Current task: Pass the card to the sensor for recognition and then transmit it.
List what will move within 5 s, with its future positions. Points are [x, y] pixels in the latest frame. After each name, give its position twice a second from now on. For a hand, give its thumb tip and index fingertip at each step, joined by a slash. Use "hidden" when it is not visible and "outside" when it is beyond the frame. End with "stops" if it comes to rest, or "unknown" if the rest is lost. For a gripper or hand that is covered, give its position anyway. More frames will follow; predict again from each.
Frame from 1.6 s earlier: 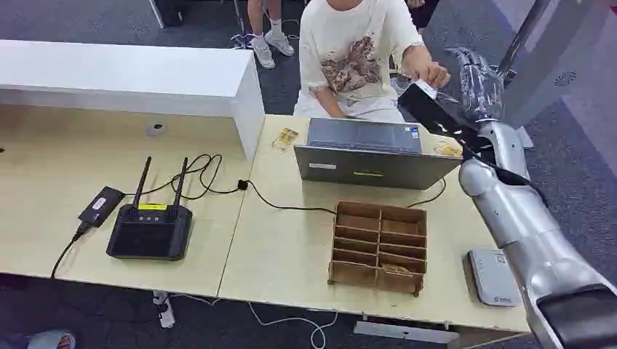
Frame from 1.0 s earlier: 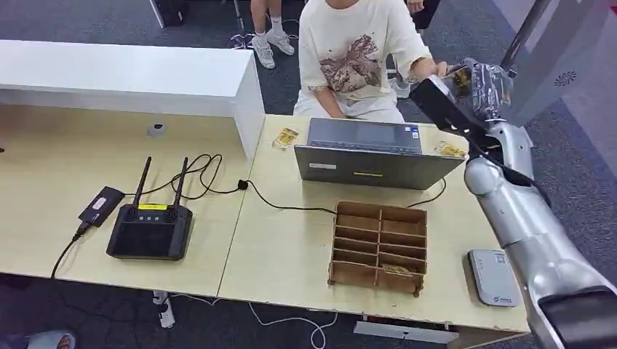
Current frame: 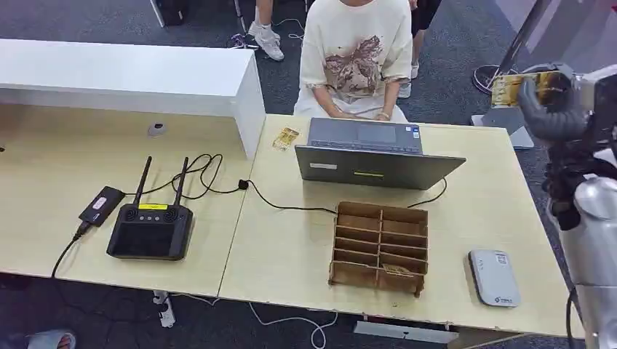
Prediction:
yellow printed card: [523, 89] [549, 169] [575, 249] [550, 258] [525, 267] [505, 275] [506, 274] [507, 273] [508, 271] [516, 269] [517, 262]
right robot hand: [527, 82]/[528, 72] [550, 161]/[549, 151] [574, 240]/[569, 230] [548, 250]/[543, 240] [523, 259]/[518, 250] [502, 267]/[498, 258] [503, 267]/[499, 258] [504, 266]/[500, 258] [506, 263]/[503, 257] [512, 263]/[514, 258] [513, 256]/[516, 251]

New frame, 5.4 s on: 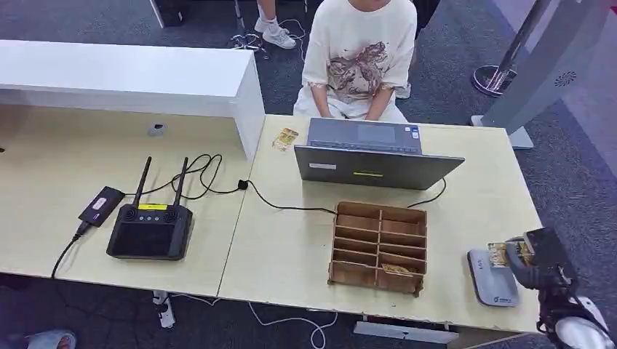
yellow printed card: [513, 254] [528, 207] [543, 160] [532, 121] [504, 87] [477, 78] [452, 81] [428, 76] [377, 91] hidden hidden
right robot hand: [510, 246]/[512, 241] [526, 200]/[526, 194] [542, 154]/[541, 146] [529, 118]/[531, 108] [498, 89]/[505, 75] [472, 82]/[479, 67] [453, 90]/[462, 66] [439, 99]/[461, 48] [426, 103]/[469, 35] [455, 98]/[512, 38] [511, 127]/[531, 98]
human hand on the right: outside outside outside outside [424, 74]/[431, 80] [437, 82]/[441, 91] [443, 87]/[446, 97] [427, 79]/[433, 85] [381, 94]/[379, 99] outside outside

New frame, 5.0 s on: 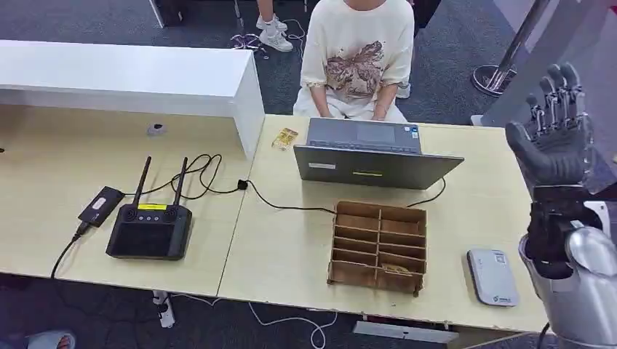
right robot hand: [511, 127]/[531, 98] [516, 240]/[547, 176] [496, 288]/[524, 214] [458, 292]/[476, 224] [421, 296]/[427, 235] [404, 295]/[405, 242] [400, 291]/[399, 248] [397, 289]/[395, 248] [394, 289]/[392, 246] [394, 289]/[393, 250] [396, 289]/[395, 255]

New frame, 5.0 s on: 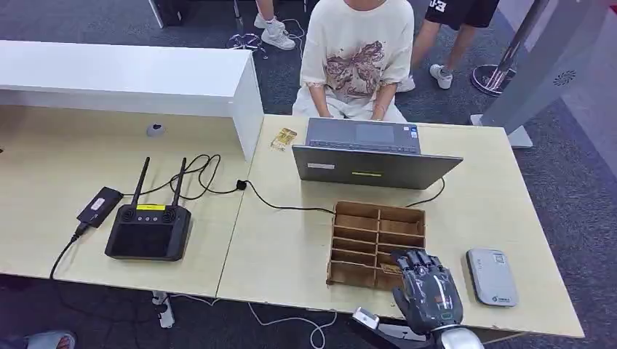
right robot hand: [396, 289]/[395, 255] [398, 282]/[396, 267] [398, 278]/[397, 269] [396, 279]/[396, 265] [392, 288]/[394, 253] [392, 283]/[391, 262] [393, 282]/[393, 264] [395, 281]/[395, 264] [397, 275]/[396, 264] [390, 274]/[394, 265] [386, 274]/[388, 265]

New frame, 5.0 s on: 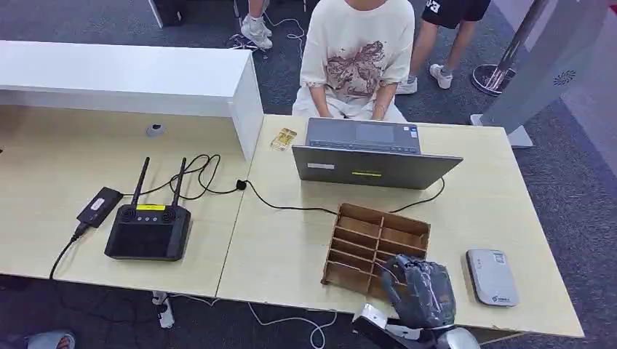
yellow printed card: [390, 273] [378, 266] [379, 254] [380, 242] [388, 221] [423, 167] [459, 113] [477, 63] [445, 95] [439, 101] [417, 79]
right robot hand: [386, 274]/[388, 265] [388, 273]/[388, 264] [394, 266]/[393, 256] [401, 259]/[399, 248] [412, 242]/[411, 230] [442, 182]/[443, 168] [472, 122]/[476, 106] [487, 67]/[493, 51] [462, 91]/[465, 74] [457, 97]/[463, 83] [447, 103]/[458, 57]
human hand on the right: outside outside outside outside outside outside outside [427, 97]/[423, 108] [434, 100]/[438, 110] [432, 105]/[442, 119] [411, 83]/[417, 91]

